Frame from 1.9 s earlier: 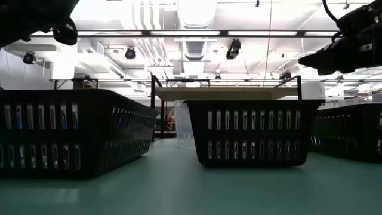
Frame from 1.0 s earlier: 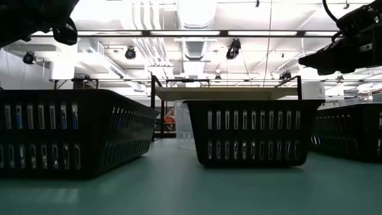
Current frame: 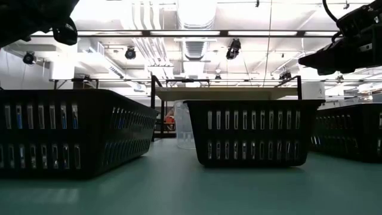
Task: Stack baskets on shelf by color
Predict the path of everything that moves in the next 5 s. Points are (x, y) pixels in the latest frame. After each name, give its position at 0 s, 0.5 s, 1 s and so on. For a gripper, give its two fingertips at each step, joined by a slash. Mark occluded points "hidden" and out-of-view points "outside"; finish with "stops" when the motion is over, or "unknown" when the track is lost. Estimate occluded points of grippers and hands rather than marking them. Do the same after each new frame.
robot's left gripper: (84, 0)/(84, 0) (84, 0)/(84, 0) (84, 0)/(84, 0) (84, 0)/(84, 0) outside outside outside outside outside outside (118, 66)/(118, 66)
robot's right gripper: (302, 70)/(302, 70) (302, 70)/(302, 70) (302, 70)/(302, 70) (302, 70)/(302, 70) (302, 69)/(302, 69) (300, 61)/(300, 61) (298, 49)/(298, 49) (301, 17)/(301, 17) outside outside outside

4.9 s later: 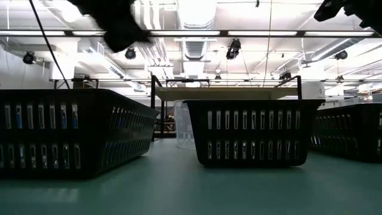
blue slotted basket: (99, 129) (99, 129) (99, 129) (134, 81) (169, 33) (193, 19) (196, 52) (192, 73) (192, 77) stops
robot's left gripper: (146, 47)/(146, 47) (95, 75)/(92, 73) (93, 108)/(83, 109) (93, 125)/(86, 126) (122, 55)/(122, 55) outside (187, 58)/(187, 58) (184, 65)/(184, 66) (186, 64)/(186, 64) (221, 41)/(224, 41) (217, 33)/(220, 33)
robot's right gripper: outside outside outside outside outside outside outside outside outside outside (286, 33)/(286, 33)

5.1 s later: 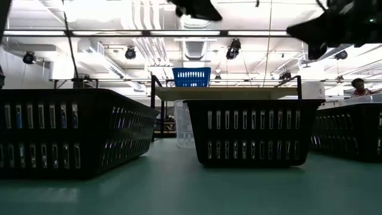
clear plastic bin: (224, 124) (224, 124) (224, 124) (224, 124) (224, 124) (224, 124) (225, 124) (229, 124) (234, 91) (239, 59) (240, 44)
robot's left gripper: (214, 20)/(216, 20) outside outside outside (153, 5)/(153, 4) stops
robot's right gripper: (282, 43)/(282, 43) (250, 47)/(250, 47) (227, 70)/(227, 70) (210, 77)/(210, 77) (232, 59)/(232, 59) (262, 42)/(256, 43) (278, 97)/(265, 96) (276, 116)/(271, 116) (270, 92)/(270, 92) (264, 19)/(264, 19) outside

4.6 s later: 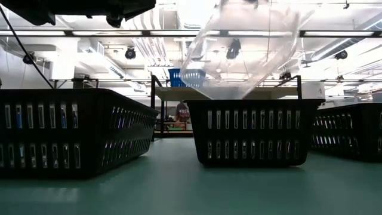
clear plastic bin: (241, 53) (240, 42) (239, 31) (249, 66) (245, 73) (244, 73) (244, 73) (244, 73) (241, 73) (237, 73) (233, 73)
robot's right gripper: outside outside (247, 11)/(247, 11) (254, 52)/(254, 52) (247, 65)/(247, 65) (245, 65)/(243, 64) (247, 47)/(247, 47) (271, 61)/(271, 61) (263, 73)/(263, 73) (270, 80)/(270, 80) (255, 77)/(255, 77)

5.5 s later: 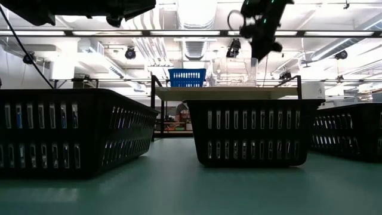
small black slotted basket: (253, 133) (253, 133) (253, 133) (253, 133) (253, 133) (253, 133) (253, 124) (250, 79) (247, 35) (248, 0) (263, 0)
robot's left gripper: (152, 5)/(153, 3) (157, 10)/(157, 7) outside outside outside outside outside outside outside outside outside
robot's right gripper: (254, 62)/(254, 62) (256, 19)/(256, 19) (265, 4)/(265, 4) outside outside (238, 66)/(225, 65) (238, 130)/(225, 119) (232, 122)/(232, 122) (254, 23)/(254, 23) outside outside

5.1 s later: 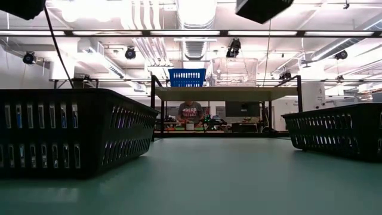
small black slotted basket: (266, 0) (275, 25) (270, 53) (270, 62) (270, 71) (270, 79) stops
robot's left gripper: outside outside outside outside outside outside outside outside outside outside (159, 34)/(162, 31)
robot's right gripper: outside (275, 19)/(275, 19) (270, 46)/(270, 46) (268, 63)/(268, 63) (266, 73)/(266, 73) (270, 72)/(269, 74) (267, 53)/(266, 57) (262, 13)/(257, 18) (265, 6)/(258, 12) (267, 13)/(262, 16) (271, 22)/(268, 24)

